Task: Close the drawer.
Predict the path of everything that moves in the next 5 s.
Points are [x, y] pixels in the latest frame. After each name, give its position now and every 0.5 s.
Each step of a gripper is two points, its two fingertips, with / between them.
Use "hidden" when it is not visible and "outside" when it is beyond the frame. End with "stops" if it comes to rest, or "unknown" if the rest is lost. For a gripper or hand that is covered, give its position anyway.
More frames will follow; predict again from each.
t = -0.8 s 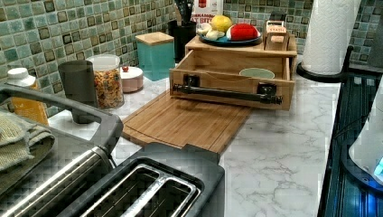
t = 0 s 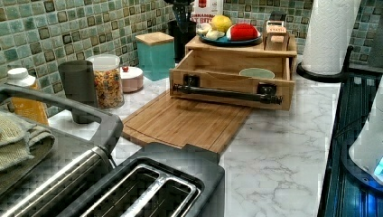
wooden drawer with black handle: [233, 79] [233, 79] [233, 79] [233, 79] [233, 79] [233, 79] [233, 79] [234, 77] [234, 76] [236, 72] [239, 64]
black robot gripper: [185, 34]/[183, 31] [196, 43]/[193, 41] [195, 49]/[193, 47] [200, 66]/[197, 63] [207, 83]/[204, 80] [218, 100]/[216, 98] [229, 118]/[227, 115] [232, 118]/[231, 115] [236, 117]/[234, 114] [237, 110]/[235, 107] [236, 97]/[235, 94]

